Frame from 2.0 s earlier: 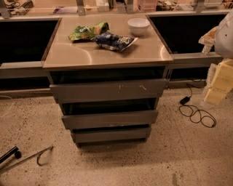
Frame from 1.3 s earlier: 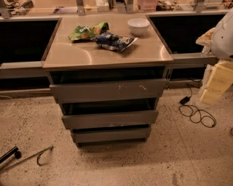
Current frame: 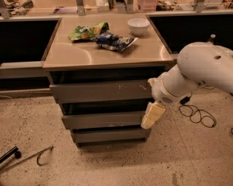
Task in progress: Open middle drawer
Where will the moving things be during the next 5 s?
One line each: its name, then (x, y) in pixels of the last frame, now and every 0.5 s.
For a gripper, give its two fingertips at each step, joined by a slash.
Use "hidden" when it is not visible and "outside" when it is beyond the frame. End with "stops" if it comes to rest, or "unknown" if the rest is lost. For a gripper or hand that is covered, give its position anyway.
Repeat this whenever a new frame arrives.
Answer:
robot gripper: (148, 81)/(144, 127) (146, 85)/(142, 130) (136, 100)/(131, 140) (128, 112)/(123, 147) (125, 109)/(120, 144) (122, 105)/(117, 139) (120, 102)/(115, 135) (118, 101)/(113, 132) (118, 102)/(113, 131) (120, 104)/(114, 133) (121, 108)/(116, 136)

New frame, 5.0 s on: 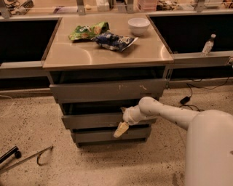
gray wooden drawer: (110, 115) (110, 115) (110, 115) (110, 115) (110, 115) (110, 115) (110, 117) (110, 119) stops
robot gripper: (121, 108)/(116, 136) (116, 107)/(112, 134) (113, 106)/(111, 134) (112, 107)/(109, 134) (110, 106)/(108, 133) (111, 111)/(109, 138) (109, 114)/(109, 142) (109, 117)/(109, 145) (109, 117)/(108, 146) (110, 118)/(109, 147) (110, 120)/(109, 148)

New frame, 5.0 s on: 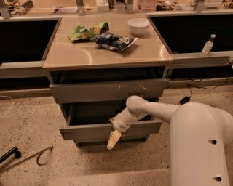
gray wooden drawer: (110, 121) (110, 121) (110, 122) (110, 123) (110, 126) (111, 129) (112, 132) (112, 135) (111, 135) (112, 138) (112, 139)
robot gripper: (110, 120)/(109, 148) (110, 121)/(109, 149) (110, 123)/(110, 151) (109, 124)/(110, 153) (110, 131)/(111, 163) (111, 137)/(113, 172) (112, 142)/(114, 176) (113, 148)/(115, 185) (112, 149)/(114, 185) (113, 163)/(120, 185) (115, 168)/(123, 185)

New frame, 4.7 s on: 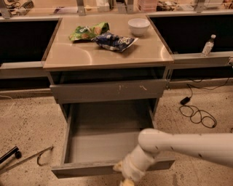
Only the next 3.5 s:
gray wooden drawer: (112, 139) (112, 139) (112, 139) (112, 139) (112, 139) (112, 140) (112, 143) (112, 146)
robot gripper: (114, 168)/(122, 185) (116, 168)/(124, 185) (118, 168)/(126, 185) (122, 152)/(129, 185) (118, 153)/(125, 185) (114, 159)/(121, 185) (113, 167)/(122, 185) (113, 171)/(123, 185)

